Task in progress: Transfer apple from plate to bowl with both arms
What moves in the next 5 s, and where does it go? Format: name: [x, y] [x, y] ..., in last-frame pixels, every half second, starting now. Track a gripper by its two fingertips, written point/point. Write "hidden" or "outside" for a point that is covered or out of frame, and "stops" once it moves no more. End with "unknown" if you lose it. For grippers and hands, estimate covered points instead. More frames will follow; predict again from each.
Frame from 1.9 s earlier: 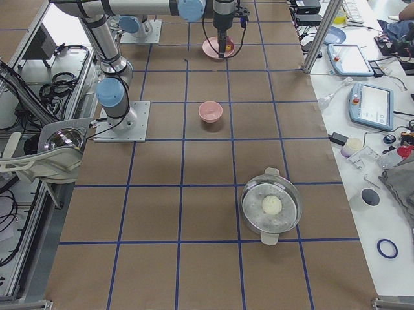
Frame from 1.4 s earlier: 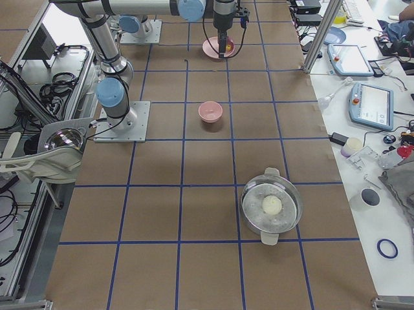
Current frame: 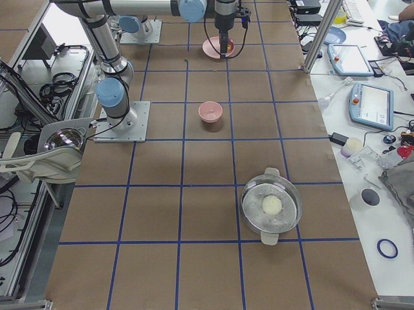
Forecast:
pink bowl: [210, 112] [210, 112] [210, 112] [210, 112] [210, 112] [210, 112] [210, 112] [211, 110] [213, 103] [214, 94] [213, 83]
robot's left gripper: outside outside outside outside [234, 3]/[235, 12] [237, 17]/[239, 26] [234, 27]/[236, 36] [231, 34]/[233, 42] [230, 37]/[231, 46] stops
robot's right gripper: [222, 45]/[223, 58] [222, 45]/[222, 58] [222, 49]/[222, 62] [225, 62]/[226, 76] [226, 89]/[230, 104] [217, 105]/[219, 120] [211, 111]/[213, 126] [211, 116]/[213, 126] [215, 117]/[215, 118] [219, 97]/[219, 97] [217, 88]/[217, 89]

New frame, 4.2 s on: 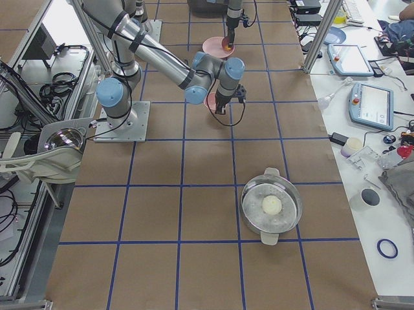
pink bowl: [214, 101] [213, 90] [213, 80] stops
red-yellow apple: [227, 44] [227, 42] [226, 40] hidden hidden hidden hidden [214, 71] [214, 73] [214, 75] [213, 78]
robot's left gripper: [229, 38]/[231, 46] [227, 41]/[228, 47] [228, 38]/[229, 44] [230, 33]/[230, 40] [229, 34]/[230, 41] [226, 44]/[227, 51] [219, 57]/[221, 64] [216, 67]/[218, 74] [217, 70]/[219, 78] [216, 71]/[218, 79] [214, 73]/[216, 81]
robot's right gripper: [217, 112]/[217, 113] [218, 91]/[218, 92] [215, 89]/[216, 90] [213, 88]/[213, 89] [217, 76]/[218, 88] [228, 62]/[229, 76] [236, 66]/[235, 81] [233, 76]/[233, 89] [233, 73]/[233, 86] stops

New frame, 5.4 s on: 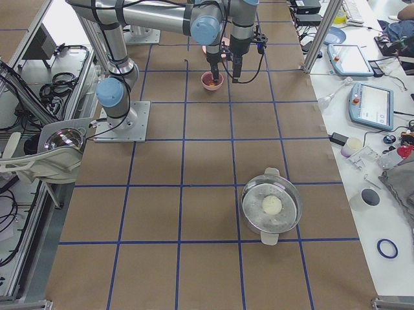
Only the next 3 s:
robot's left gripper: [214, 72]/[217, 82] [217, 64]/[219, 74] [222, 34]/[223, 44] outside/[226, 7] outside outside outside
robot's right gripper: [235, 70]/[235, 82] [235, 68]/[235, 81] [233, 57]/[233, 70] [224, 44]/[224, 58] stops

